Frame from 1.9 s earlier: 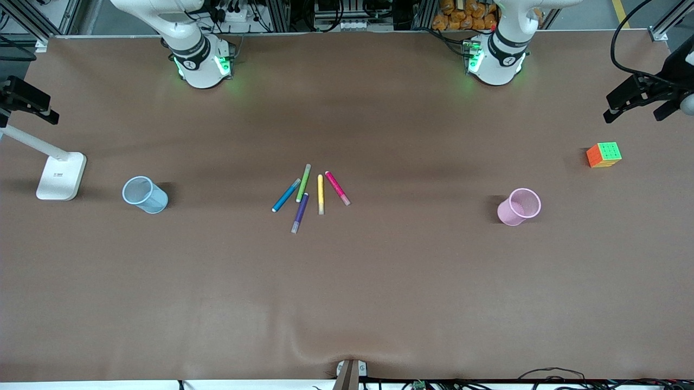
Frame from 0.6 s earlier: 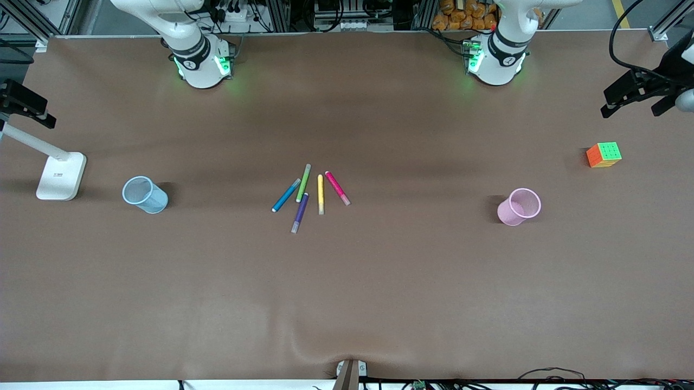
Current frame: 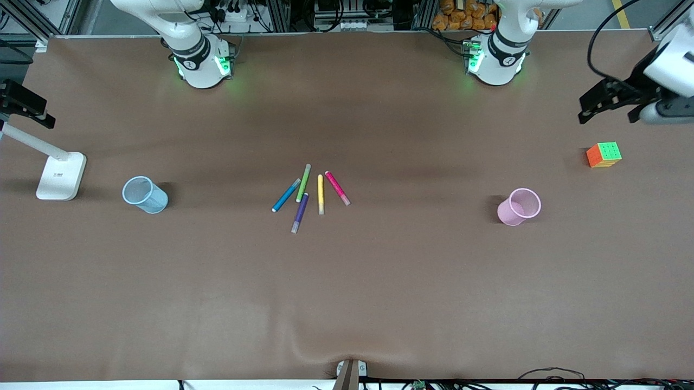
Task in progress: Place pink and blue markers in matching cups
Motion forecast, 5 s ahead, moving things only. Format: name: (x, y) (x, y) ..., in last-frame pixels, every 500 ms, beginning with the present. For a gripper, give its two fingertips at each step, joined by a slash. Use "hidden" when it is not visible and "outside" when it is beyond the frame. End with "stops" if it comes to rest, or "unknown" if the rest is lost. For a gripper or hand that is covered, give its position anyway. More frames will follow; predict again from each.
robot's left gripper: (583, 123)/(629, 121) (541, 147)/(582, 140) (494, 170)/(531, 158) (435, 178)/(469, 164) (380, 184)/(410, 170) (358, 189)/(383, 173) (341, 195)/(364, 178) (337, 197)/(359, 181) (339, 202)/(360, 186) (341, 203)/(355, 192) (343, 201)/(352, 195)
robot's right gripper: (5, 127)/(53, 125) (5, 128)/(53, 125) (5, 128)/(53, 125) (1, 127)/(49, 125) (3, 129)/(51, 127) (8, 132)/(55, 130) (44, 151)/(88, 146) (62, 170)/(104, 165) (98, 196)/(137, 190) (132, 196)/(168, 197) (161, 188)/(195, 193)

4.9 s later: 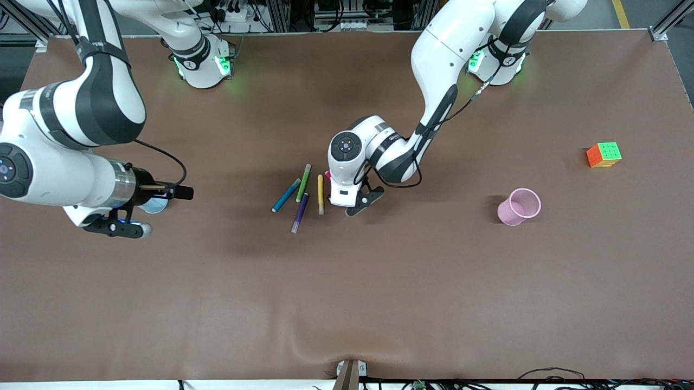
pink marker: (337, 187) (337, 190) (343, 199) (366, 199) (394, 199) (428, 197) (462, 197) hidden hidden hidden hidden
blue marker: (285, 196) (285, 196) (285, 196) (285, 196) (285, 196) (285, 196) (285, 196) (285, 196) (285, 195) (265, 193) (189, 200)
robot's left gripper: (343, 202)/(352, 195) (345, 202)/(349, 199) (353, 213)/(357, 210) (377, 216)/(381, 213) (409, 217)/(414, 213) (443, 214)/(447, 210) (479, 215)/(483, 211) (526, 217)/(531, 212) (564, 221)/(568, 216) (567, 223)/(569, 217) (552, 215)/(554, 209)
robot's right gripper: (158, 189)/(192, 193) (187, 180)/(219, 190) (217, 177)/(247, 189) (247, 178)/(275, 190) (252, 189)/(275, 199) (261, 194)/(277, 202) (272, 194)/(285, 202) (274, 199)/(282, 204) (278, 204)/(282, 207) (261, 201)/(266, 204) (179, 215)/(185, 216)

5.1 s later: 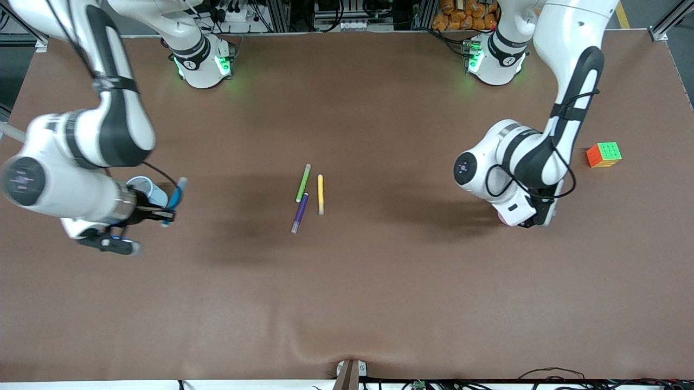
blue marker: (175, 202) (124, 202) (106, 200) (108, 202) (116, 206) (124, 204) (132, 200) (136, 199) stops
robot's left gripper: (549, 213)/(550, 208) (540, 207)/(542, 201) (540, 209)/(543, 197) (543, 212)/(549, 195) (545, 211)/(555, 191) (558, 195)/(575, 176) (565, 173)/(585, 157) (581, 150)/(606, 140) (594, 128)/(624, 122) (594, 122)/(635, 114) (592, 122)/(635, 114)
robot's right gripper: (166, 216)/(172, 217) (111, 218)/(118, 218) (96, 214)/(103, 214) (101, 214)/(108, 213) (110, 219)/(117, 218) (122, 216)/(128, 215) (124, 212)/(135, 211) (108, 209)/(140, 206) (73, 204)/(108, 202) (55, 198)/(93, 194) (30, 168)/(73, 163)

